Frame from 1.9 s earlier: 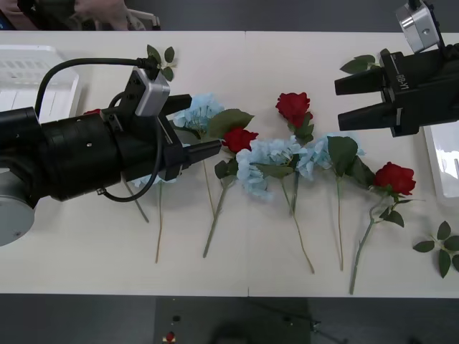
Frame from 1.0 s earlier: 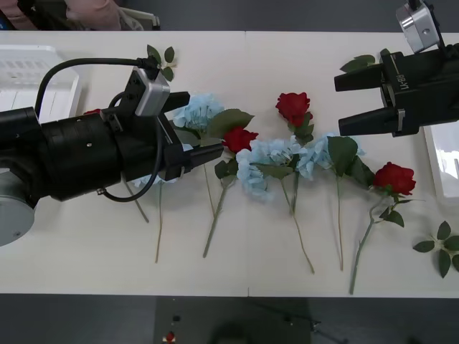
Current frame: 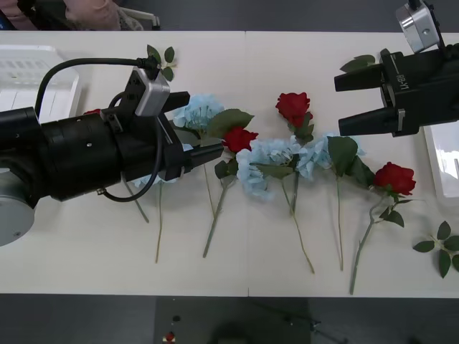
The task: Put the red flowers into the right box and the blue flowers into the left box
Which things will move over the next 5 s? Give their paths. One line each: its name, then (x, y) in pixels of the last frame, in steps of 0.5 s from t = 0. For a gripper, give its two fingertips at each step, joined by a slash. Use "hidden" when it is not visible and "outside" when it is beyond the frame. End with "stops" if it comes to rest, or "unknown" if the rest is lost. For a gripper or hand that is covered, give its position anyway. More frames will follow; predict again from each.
red rose: (107, 150) (107, 150) (107, 150) (107, 150) (107, 150) (107, 150) (107, 150) (108, 151) (104, 155) (100, 120) (159, 14)
red rose: (385, 209) (385, 209) (385, 209) (385, 209) (385, 209) (385, 209) (385, 209) (385, 206) (384, 205) (390, 209) (377, 162)
robot's left gripper: (218, 146)/(189, 100) (218, 146)/(189, 100) (218, 146)/(189, 100) (220, 136)/(189, 93) (91, 113)/(64, 126) (95, 150)/(68, 175) (107, 131)/(81, 156) (122, 143)/(90, 158) (107, 152)/(98, 155) (101, 114)/(101, 114) outside
robot's right gripper: (339, 123)/(335, 85) (339, 123)/(335, 85) (339, 123)/(335, 85) (384, 153)/(382, 144) (446, 171)/outside (392, 209)/(429, 226) (361, 209)/(395, 222) (356, 200)/(389, 211) (364, 199)/(391, 206) (380, 199)/(381, 199) (369, 155)/(369, 155)

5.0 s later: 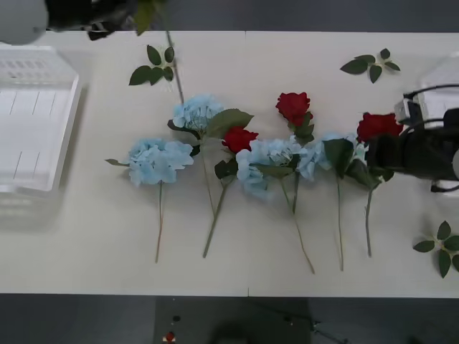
red rose: (159, 14) (301, 25) (306, 23) (309, 21) (309, 21) (309, 21) (309, 21) (309, 21) (309, 23) (318, 26) (387, 25)
red rose: (377, 162) hidden hidden (453, 97) (453, 97) (453, 97) (453, 97) hidden hidden hidden hidden
robot's right gripper: (369, 155)/(369, 155) outside outside outside (426, 108)/(452, 106) (379, 74)/(395, 72) (320, 105)/(332, 87) (278, 96)/(293, 79) (275, 92)/(276, 92) (276, 93)/(276, 92) (362, 100)/(362, 99)

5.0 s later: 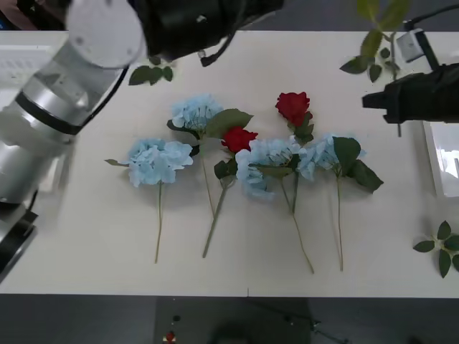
red rose: (387, 25) hidden hidden hidden (453, 113) (452, 116) (455, 113) (454, 110) (453, 109) (455, 116) hidden
blue hydrangea: (158, 178) (158, 178) (158, 178) (166, 174) (169, 170) (102, 137) (26, 96) (8, 99) (11, 114) (11, 116) hidden
blue hydrangea: (337, 176) (337, 176) (337, 176) (337, 176) (337, 176) (337, 176) (337, 176) (338, 177) (343, 167) (348, 99) (325, 69)
robot's left gripper: outside (143, 175)/(116, 168) (154, 198)/(121, 193) (187, 180)/(155, 171) (178, 173)/(169, 169) (131, 164)/(130, 164) outside outside (37, 106)/outside (157, 130)/(124, 135) (214, 156)/(181, 161)
robot's right gripper: (362, 100)/(362, 99) outside outside outside (447, 149)/outside (377, 173)/(408, 177) (337, 187)/(365, 188) (338, 191)/(365, 190) (348, 183)/(349, 183) (353, 115)/(353, 115) (269, 71)/(269, 71)

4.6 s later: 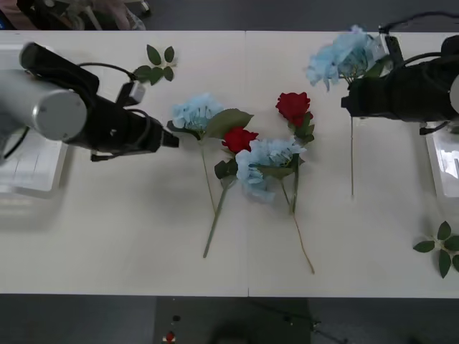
red rose: (455, 118) hidden hidden hidden (453, 109) stops
blue hydrangea: (349, 83) (319, 65) (288, 47) (262, 31) (255, 27) (255, 27) (264, 30) (245, 25) (233, 32) (234, 28) (235, 27)
robot's left gripper: (177, 144)/(144, 147) (214, 155)/(181, 159) (197, 140)/(165, 144) (232, 103)/(206, 107) (240, 91)/(225, 91) (227, 96)/(227, 96) (220, 92)/(200, 93) (188, 98)/(167, 94) (188, 100)/(168, 94) (230, 81)/(210, 89) (254, 101)/(235, 110)
robot's right gripper: (342, 101)/(343, 101) (260, 61)/(260, 61) (259, 40)/(259, 40) (248, 38)/(248, 38) (241, 32)/(241, 32) (242, 29)/(242, 29) (233, 30)/(249, 29) (234, 33)/(244, 32) (238, 31)/(238, 31) (239, 18)/(239, 18) (235, 16)/(236, 16)

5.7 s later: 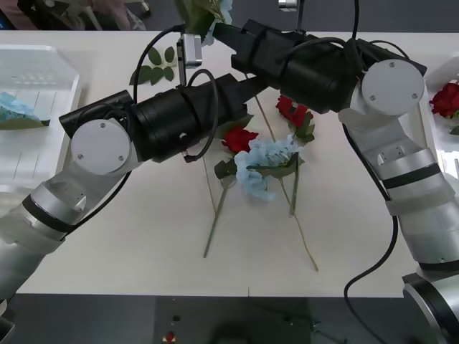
blue hydrangea: (219, 32) (212, 34) (209, 32) (202, 30) (122, 33) (17, 55) (21, 101) (25, 146) (26, 156) stops
robot's left gripper: (264, 79)/(252, 83) (256, 81)/(256, 81) (256, 81)/(256, 81) (255, 80)/(255, 80) (153, 81)/(153, 81) outside outside outside (70, 114)/(51, 117) (193, 152)/(168, 157) (222, 140)/(196, 145)
robot's right gripper: (215, 26)/(216, 26) (210, 30)/(210, 30) (206, 31)/(216, 32) (200, 32)/(223, 33) (241, 25)/(259, 30) (330, 106)/(351, 116) (305, 100)/(338, 108) (306, 130)/(338, 128) (300, 144)/(330, 137) (301, 143)/(328, 137) (306, 139)/(333, 131)

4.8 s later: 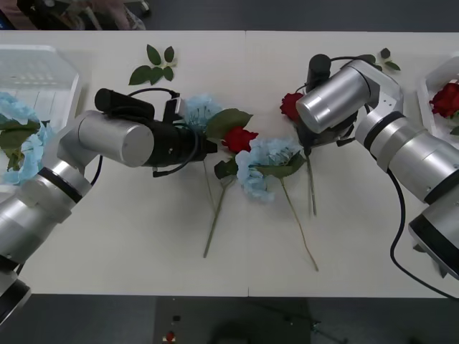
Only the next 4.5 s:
blue hydrangea: (207, 133) (211, 130) (209, 121) (57, 79) (2, 100) (3, 90) stops
red rose: (303, 135) (300, 133) (299, 133) (302, 131) (310, 126) (427, 43) hidden hidden hidden hidden
robot's left gripper: (215, 148)/(189, 152) (228, 133)/(205, 133) (212, 127)/(211, 127) (40, 84)/(39, 83) outside outside (45, 103)/(8, 95) (171, 140)/(142, 137) (228, 176)/(201, 161) (238, 170)/(229, 163)
robot's right gripper: (306, 142)/(333, 134) (303, 141)/(330, 134) (297, 136)/(322, 130) (298, 130)/(310, 127) (307, 124)/(308, 124) (433, 54)/(434, 54) outside outside outside (396, 82)/(425, 83)

